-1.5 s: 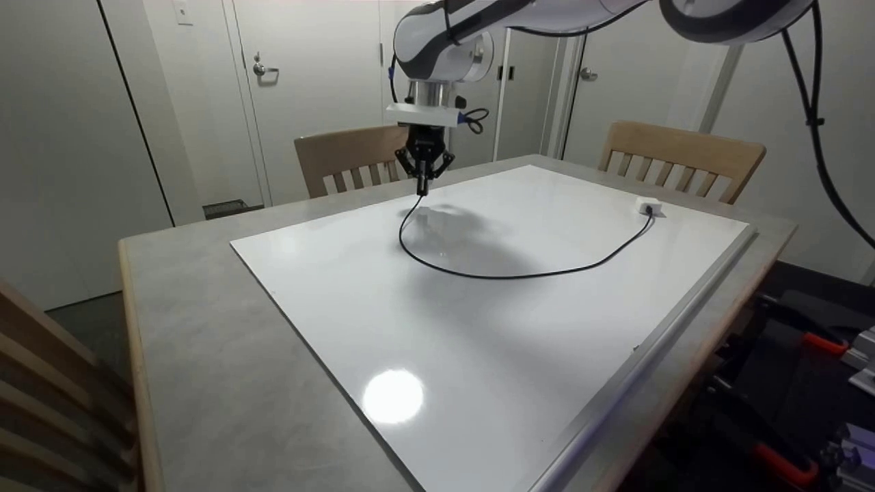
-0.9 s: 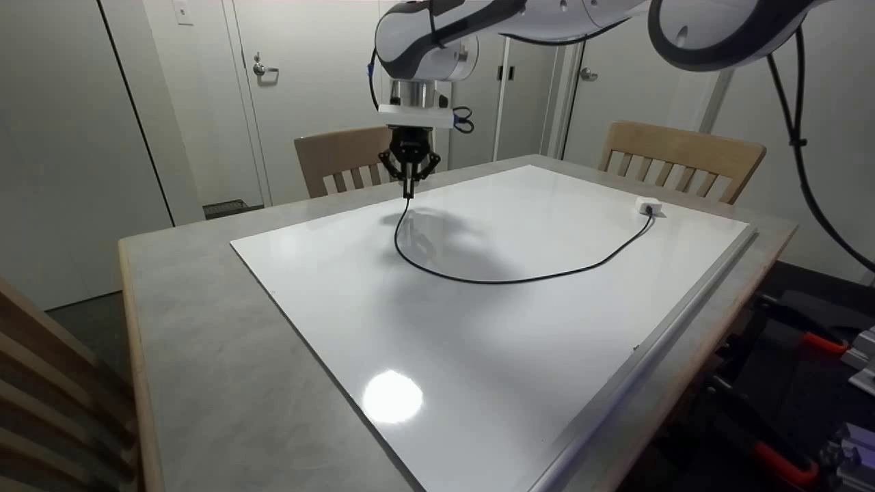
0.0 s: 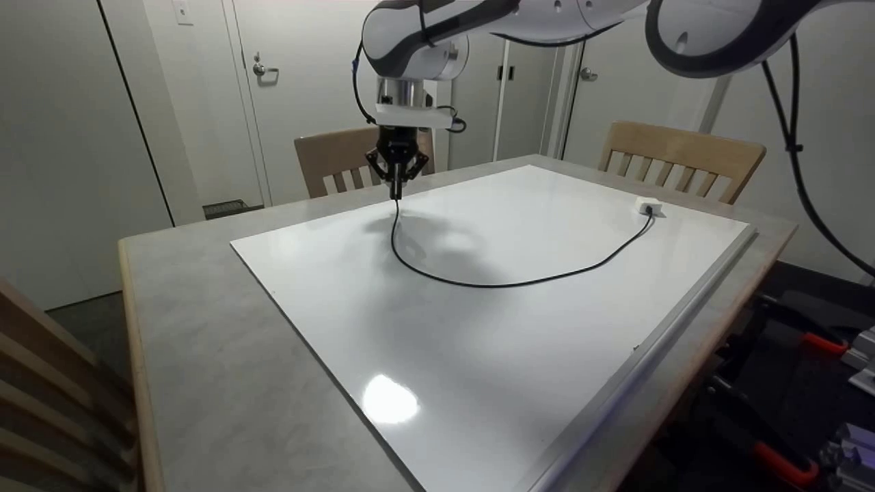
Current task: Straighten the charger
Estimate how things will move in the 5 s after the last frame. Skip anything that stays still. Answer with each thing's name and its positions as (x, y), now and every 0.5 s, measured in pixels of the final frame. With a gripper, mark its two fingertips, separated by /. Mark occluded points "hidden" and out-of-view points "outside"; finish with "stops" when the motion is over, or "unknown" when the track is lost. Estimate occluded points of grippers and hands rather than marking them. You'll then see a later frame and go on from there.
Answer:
black charger cable: (505, 286) (498, 291) (492, 296) (489, 302) (488, 302) (485, 303) (482, 304) (478, 305) (472, 305) (467, 306) (463, 307)
gripper: (398, 199)/(394, 199) (379, 199)/(375, 199) (361, 202)/(357, 202) (352, 208)/(349, 209) (350, 209)/(347, 210) (338, 209)/(336, 210) (322, 216)/(320, 216) (321, 215)/(318, 216) (299, 220)/(297, 221) (288, 229)/(286, 230) (275, 236)/(274, 237)

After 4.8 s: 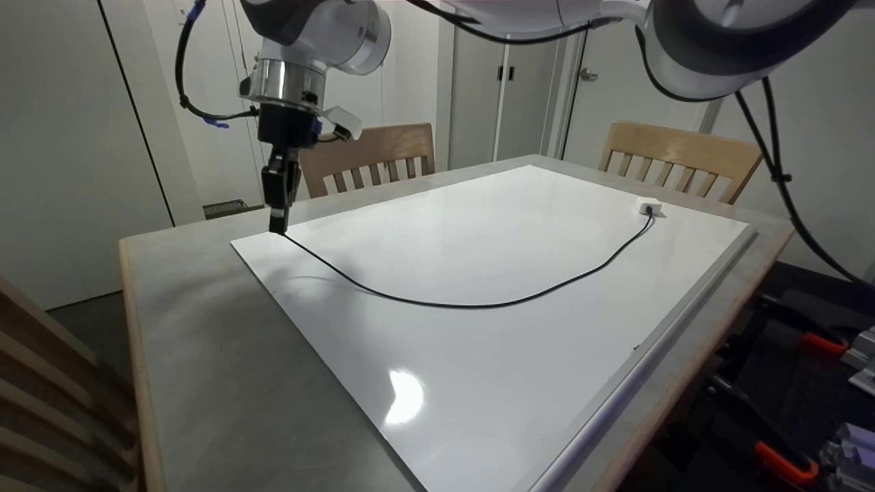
black charger cable: (465, 306) (461, 307) (459, 309) (458, 309) (456, 313) (454, 319) (449, 315) (435, 295) stops
gripper: (280, 232)/(279, 233) (271, 241)/(271, 242) (264, 246)/(264, 247) (262, 249)/(263, 250) (251, 259)/(251, 260) (240, 282)/(239, 283) (230, 282)/(230, 283) (197, 283)/(198, 284) (190, 289)/(199, 292) (186, 254)/(208, 261) (213, 196)/(228, 194)

